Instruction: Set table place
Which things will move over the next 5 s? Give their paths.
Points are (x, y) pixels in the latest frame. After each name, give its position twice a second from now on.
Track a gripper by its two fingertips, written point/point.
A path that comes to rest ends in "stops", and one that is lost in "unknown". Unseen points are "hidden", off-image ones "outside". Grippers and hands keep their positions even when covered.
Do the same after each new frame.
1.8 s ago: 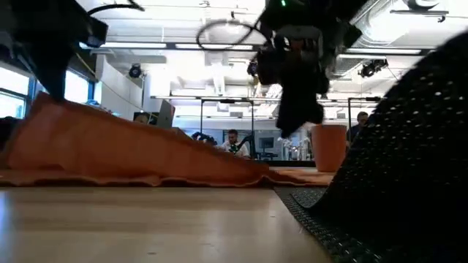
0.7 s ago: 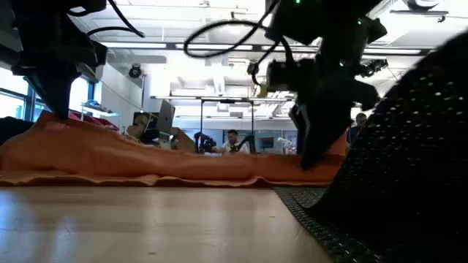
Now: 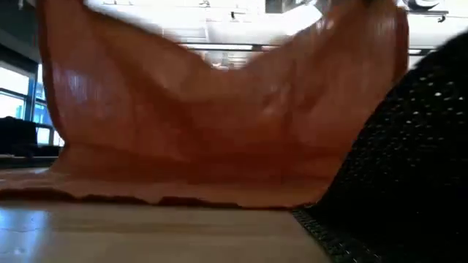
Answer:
orange cloth napkin: (212, 121) (217, 152) (235, 156) (249, 150) (252, 150) (241, 150) (223, 150) (211, 154) (194, 169) (190, 172) (190, 172)
left gripper: (75, 3)/(71, 0) (117, 56)/(113, 52) (146, 90)/(141, 85) (169, 122)/(163, 118) (197, 151)/(191, 148) (199, 141)/(195, 139) (182, 109)/(179, 107) (168, 109)/(165, 107) (163, 97)/(155, 97) (95, 125)/(85, 123) (24, 159)/(13, 154)
right gripper: (368, 4)/(366, 0) (320, 82)/(320, 77) (307, 80)/(310, 76) (338, 69)/(339, 61) (363, 72)/(359, 64) (348, 76)/(346, 70) (317, 88)/(318, 83) (303, 103)/(300, 100) (294, 89)/(286, 81) (322, 99)/(315, 89) (359, 126)/(353, 115)

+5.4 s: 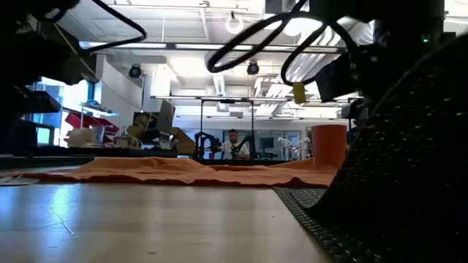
orange cloth napkin: (190, 172) (190, 172) (201, 159) (214, 142) (219, 108) (202, 134) (184, 160) (175, 172) (172, 178) stops
black woven placemat: (399, 168) (390, 174) stops
left gripper: (7, 168)/(0, 162) (4, 171)/(0, 167) (2, 139)/(0, 135) (1, 98)/(0, 94) outside (76, 111)/(73, 107) (82, 119)/(79, 115) (71, 123)/(66, 118) (30, 142)/(23, 137) (8, 165)/(0, 160) (5, 168)/(0, 164)
right gripper: (388, 174)/(377, 164) (393, 174)/(387, 168) (410, 131)/(403, 126) (428, 78)/(421, 74) (418, 26)/(411, 22) (366, 79)/(362, 75) (337, 125)/(334, 120) (336, 132)/(331, 127) (325, 118)/(314, 113) (316, 109)/(304, 104) (313, 108)/(301, 102)

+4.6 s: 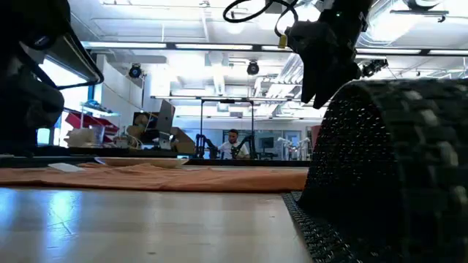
orange cloth napkin: (168, 179) (168, 179) (168, 179) (159, 174) (150, 168) (142, 163) (145, 156) (171, 127) (192, 91) (195, 93) (225, 93)
left gripper: (7, 168)/(0, 164) (4, 168)/(0, 164) (4, 168)/(0, 164) (27, 148)/(27, 144) (49, 128)/(53, 124) (65, 112)/(73, 107) (62, 99)/(69, 95) (68, 81)/(72, 78) outside outside (195, 6)/(192, 3)
right gripper: (317, 109)/(304, 104) (312, 107)/(300, 102) (309, 107)/(298, 100) (268, 118)/(257, 112) (227, 130)/(216, 124) (185, 146)/(177, 137) (158, 148)/(158, 133) (160, 117)/(162, 110) outside outside (252, 20)/(255, 15)

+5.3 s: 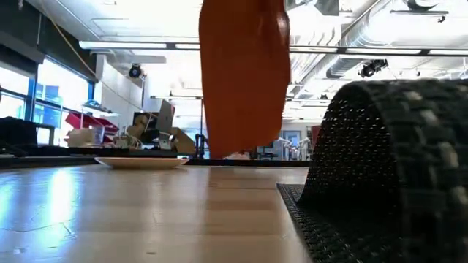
orange cloth napkin: (244, 75) (235, 100) (225, 125) (221, 144) (225, 154) (227, 167) (221, 172) (213, 172) (199, 172) stops
left gripper: outside outside outside (172, 101)/(171, 96) (182, 124)/(181, 120) (176, 139)/(167, 132) (187, 141)/(178, 134) (184, 150)/(182, 145) (165, 159)/(173, 157) (163, 166)/(171, 162) (160, 170)/(168, 165)
right gripper: outside outside outside (260, 107)/(262, 102) (262, 134)/(263, 129) (266, 143)/(264, 140) (266, 137)/(261, 133) (267, 145)/(262, 140) (268, 160)/(263, 155) (273, 160)/(268, 155) (277, 165)/(271, 161)

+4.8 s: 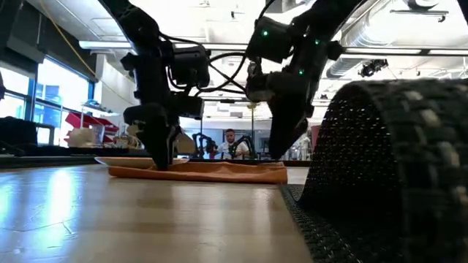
orange cloth napkin: (200, 172) (195, 173) (193, 172) (192, 169) (190, 165) (178, 169) (167, 172) (92, 171) (46, 170) (40, 169) (40, 169)
left gripper: (162, 170)/(170, 165) (157, 169)/(165, 166) (154, 172)/(161, 167) (135, 164)/(141, 159) (116, 156)/(121, 152) (150, 157)/(154, 153) (184, 159)/(186, 155) (93, 162)/(103, 160) (41, 162)/(52, 161) (51, 134)/(58, 129) (73, 102)/(80, 96)
right gripper: (276, 161)/(271, 156) (279, 172)/(273, 169) (277, 173)/(272, 169) (278, 177)/(275, 172) (278, 181)/(277, 174) (287, 122)/(283, 110) (297, 63)/(290, 46) (302, 58)/(294, 44) (301, 55)/(292, 44) (328, 42)/(322, 16) (413, 157)/(404, 152)

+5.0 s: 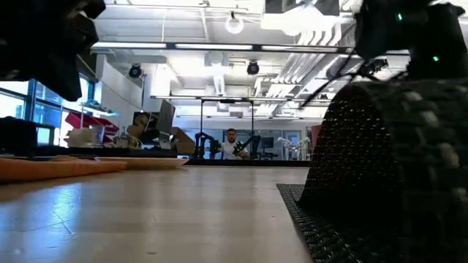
metal fork: hidden hidden (269, 26) hidden hidden hidden hidden hidden hidden (36, 129) (42, 153)
left gripper: (73, 102)/(80, 96) (86, 85)/(92, 81) (145, 13)/(149, 6) outside outside outside outside outside outside (78, 129)/(85, 125) (73, 154)/(80, 151)
right gripper: (413, 157)/(404, 152) (420, 167)/(415, 162) (266, 27)/(269, 22) outside outside outside outside outside (246, 14)/(253, 11) stops

